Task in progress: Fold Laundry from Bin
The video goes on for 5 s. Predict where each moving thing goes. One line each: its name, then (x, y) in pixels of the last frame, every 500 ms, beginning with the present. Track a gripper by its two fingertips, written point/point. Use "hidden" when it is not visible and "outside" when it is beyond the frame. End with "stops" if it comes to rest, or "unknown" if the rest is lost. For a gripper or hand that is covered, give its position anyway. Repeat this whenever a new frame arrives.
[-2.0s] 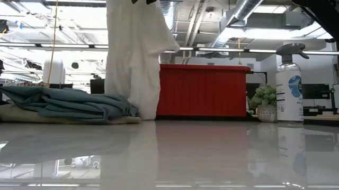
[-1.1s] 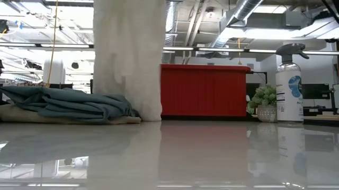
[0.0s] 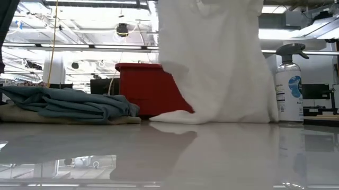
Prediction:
white patterned shirt: (215, 57) (194, 58) (174, 60) (165, 84) (172, 132) (172, 133) (172, 133) (172, 133) (170, 128) (169, 103) (169, 98)
robot's left gripper: outside outside outside (5, 20)/(3, 18) outside (113, 25)/(111, 3) (145, 24)/(147, 0) (141, 21)/outside outside outside (29, 41)/(50, 28)
robot's right gripper: outside outside outside outside outside (291, 11)/(280, 19) (301, 88)/(287, 87) (295, 134)/(280, 130) outside outside outside

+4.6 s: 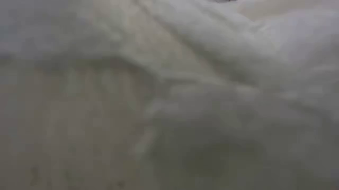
white patterned shirt: (169, 98) (169, 98) (169, 98) (169, 98) (169, 98) (169, 104) (170, 110) (172, 113) (172, 113) (172, 113) (171, 117)
robot's left gripper: outside (20, 44)/(43, 28) (25, 53)/(47, 33) (17, 55)/(39, 35) (9, 56)/(30, 35) (11, 55)/(30, 35) (55, 59)/(72, 46) (47, 102)/(67, 92) (63, 115)/(76, 104) (93, 70)/(93, 70) (130, 26)/(130, 26)
robot's right gripper: outside outside (273, 51)/(268, 61) (218, 91)/(214, 93) (218, 121)/(211, 121) (233, 126)/(233, 126) (278, 121)/(278, 120) (276, 124)/(276, 123) (272, 123)/(272, 123) stops

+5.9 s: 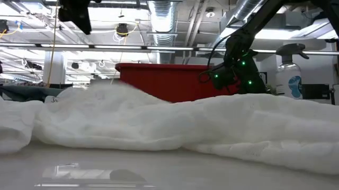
white patterned shirt: (169, 126) (169, 126) (169, 127) (169, 127) (169, 127) (169, 127) (169, 127) (169, 127) (169, 128) (167, 129) (165, 132)
robot's left gripper: (90, 34)/(91, 32) (60, 43)/(65, 35) outside/(6, 86) outside outside outside outside outside outside outside outside
robot's right gripper: (270, 125)/(270, 124) (263, 123)/(263, 122) (261, 102)/(261, 101) (249, 90)/(254, 89) (296, 23)/(284, 38) outside outside outside outside outside outside

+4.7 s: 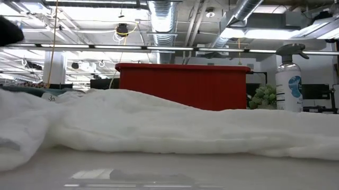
white patterned shirt: (167, 129) (164, 135) (166, 102) (165, 84) (162, 89) (162, 91) (162, 91) (159, 104) (156, 111) (156, 111) (159, 116)
robot's left gripper: outside outside outside outside outside outside (75, 2)/(75, 2) (76, 36)/(76, 36) (85, 37)/(85, 37) (85, 37)/(85, 37) (81, 61)/(81, 61)
robot's right gripper: outside outside outside outside outside outside outside outside outside (261, 88)/(257, 90) (194, 60)/(196, 64)

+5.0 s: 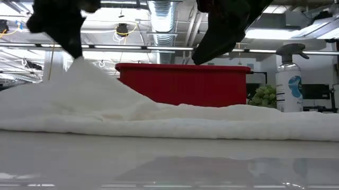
robot's left gripper: (81, 61)/(81, 61) (74, 73)/(74, 73) (83, 71)/(86, 71) (55, 72)/(61, 76) (21, 63)/(31, 59) (19, 95)/(30, 87) (35, 87)/(37, 85) (1, 85)/(1, 84) outside outside (14, 91)/(14, 91)
robot's right gripper: (194, 60)/(196, 64) (195, 59)/(196, 64) (195, 53)/(195, 59) (197, 53)/(196, 59) (209, 65)/(207, 69) (217, 79)/(216, 82) (212, 75)/(211, 79) (212, 75)/(211, 79) (220, 66)/(214, 72) (202, 95)/(197, 94) (178, 99)/(174, 97)

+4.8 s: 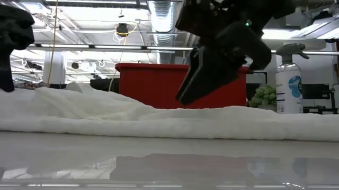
robot's left gripper: (7, 91)/(7, 91) (14, 91)/(14, 91) (15, 87)/(15, 87) (18, 86)/(18, 86) (21, 85)/(21, 85) (21, 85)/(21, 85) (21, 85)/(21, 85) (21, 85)/(21, 85) (17, 86)/(17, 86) (17, 85)/(17, 85) (22, 84)/(22, 84)
robot's right gripper: (183, 101)/(178, 99) (180, 117)/(177, 112) (152, 88)/(152, 85) (141, 99)/(135, 89) (141, 109)/(135, 98) (142, 117)/(133, 105) (127, 122)/(121, 112) (126, 121)/(121, 114) (128, 116)/(128, 115) (141, 111)/(141, 111) (152, 117)/(150, 114)

